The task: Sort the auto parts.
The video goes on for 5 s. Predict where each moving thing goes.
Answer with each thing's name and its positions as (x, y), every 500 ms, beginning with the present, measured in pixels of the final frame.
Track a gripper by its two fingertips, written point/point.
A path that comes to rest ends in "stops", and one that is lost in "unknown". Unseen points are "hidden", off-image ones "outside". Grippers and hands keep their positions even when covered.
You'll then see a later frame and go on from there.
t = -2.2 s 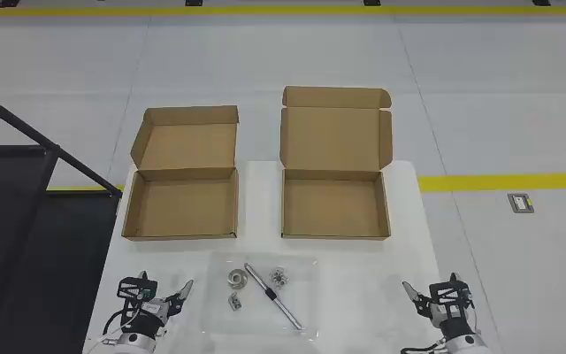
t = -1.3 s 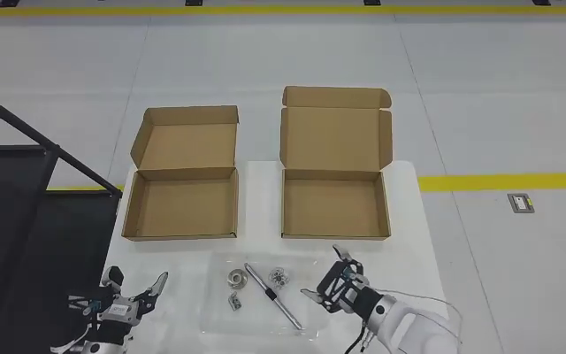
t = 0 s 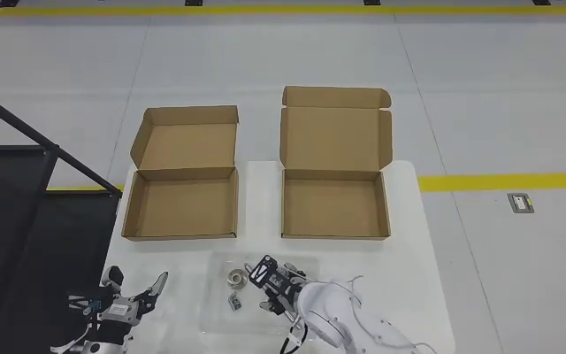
round silver hub with holes: hidden hidden (283, 236) (292, 227) (306, 211) (311, 201) (313, 197) stops
robot's right gripper: (260, 310)/(291, 267) (266, 293)/(287, 268) (262, 272)/(276, 253) (281, 242)/(297, 223) (297, 215)/(314, 206) (303, 203)/(319, 196) (300, 202)/(323, 193) (274, 204)/(313, 182) (247, 280)/(280, 230) (249, 304)/(276, 248) (240, 327)/(270, 276)

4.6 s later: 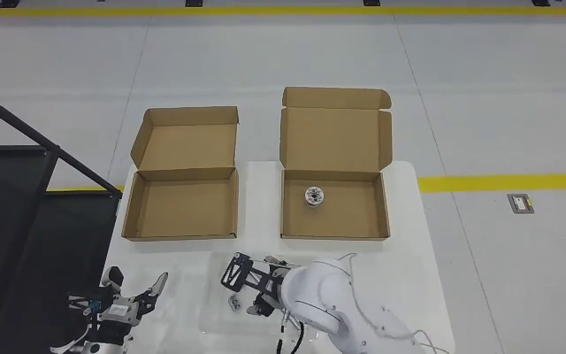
metal rod with black band: (273, 296) (273, 296) hidden hidden hidden (271, 260) (299, 234) (346, 211) stops
robot's right gripper: (248, 316)/(274, 259) (245, 324)/(278, 277) (257, 306)/(282, 282) (264, 300)/(278, 287) (265, 287)/(266, 285) (272, 245)/(273, 243) (299, 220)/(300, 219) (339, 196)/(340, 195) (333, 196)/(334, 195) (340, 202)/(341, 201) (339, 207)/(355, 195)

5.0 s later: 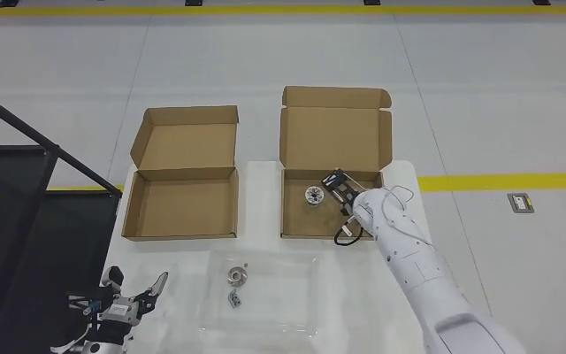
robot's left gripper: (110, 268)/(168, 274) (110, 268)/(168, 274) (110, 268)/(168, 274) (130, 248)/(183, 279) (195, 239)/(215, 300) (205, 244)/(221, 305) (237, 254)/(229, 311) (238, 256)/(228, 312) (241, 248)/(234, 300) (244, 259)/(239, 286) (240, 263)/(236, 287)
robot's right gripper: (339, 207)/(355, 195) (318, 204)/(342, 184) (292, 228)/(332, 185) (274, 246)/(311, 190) (278, 301)/(302, 230) (283, 299)/(310, 230) (323, 299)/(351, 229) (341, 290)/(376, 225) stops

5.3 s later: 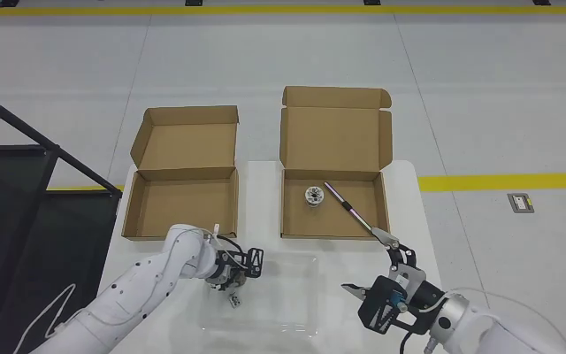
round metal flange: (237, 276) (237, 276) (247, 260) (211, 225) (188, 206) stops
robot's left gripper: (240, 266)/(237, 287) (240, 273)/(239, 280) (249, 255)/(249, 263) (212, 219)/(214, 226) (187, 201)/(191, 207) (175, 203)/(179, 207) (178, 194)/(191, 206) (173, 171)/(196, 201) (197, 165)/(206, 220) (237, 221)/(219, 283) (246, 240)/(222, 299)

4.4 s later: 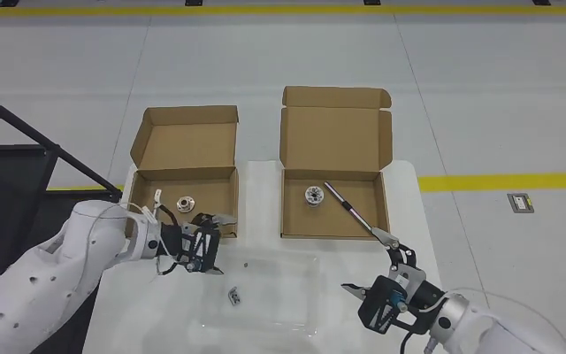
small grey metal block: (233, 296) (233, 296) (233, 296) hidden hidden hidden hidden (203, 235) (200, 231) (195, 226) (191, 221)
robot's left gripper: (236, 212)/(222, 275) (239, 226)/(220, 288) (253, 270)/(215, 318) (260, 276)/(220, 315) (260, 282)/(224, 312) (252, 289)/(232, 303) (255, 286)/(251, 289) (231, 243)/(229, 247) (207, 231)/(206, 236) (192, 213)/(193, 217) (198, 207)/(200, 218)
robot's right gripper: (341, 290)/(376, 225) (341, 289)/(377, 224) (366, 260)/(420, 208) (371, 260)/(426, 209) stops

